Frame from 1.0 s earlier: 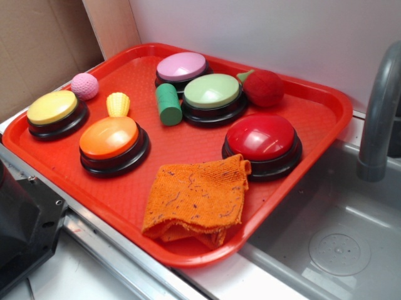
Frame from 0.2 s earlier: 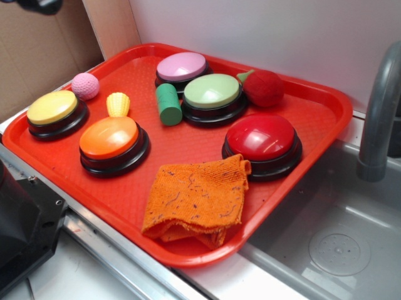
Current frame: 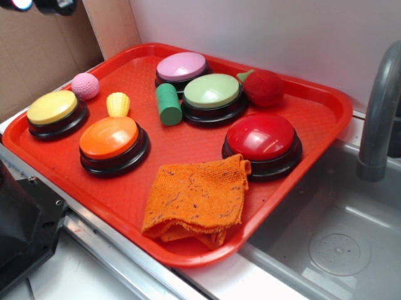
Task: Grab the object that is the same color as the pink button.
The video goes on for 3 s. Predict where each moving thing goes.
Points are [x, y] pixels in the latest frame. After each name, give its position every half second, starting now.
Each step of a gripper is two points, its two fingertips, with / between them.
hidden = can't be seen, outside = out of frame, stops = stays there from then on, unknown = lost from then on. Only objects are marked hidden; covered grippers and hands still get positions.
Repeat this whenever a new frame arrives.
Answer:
pink dimpled ball: [85, 86] [85, 86] [85, 86] [88, 86] [89, 86] [91, 70] [106, 42]
robot's right gripper: [30, 9]/[66, 12] [50, 36]/[86, 36] [66, 68]/[101, 68] [70, 84]/[105, 87] [80, 86]/[106, 88] [88, 82]/[110, 81] [103, 38]/[125, 36]

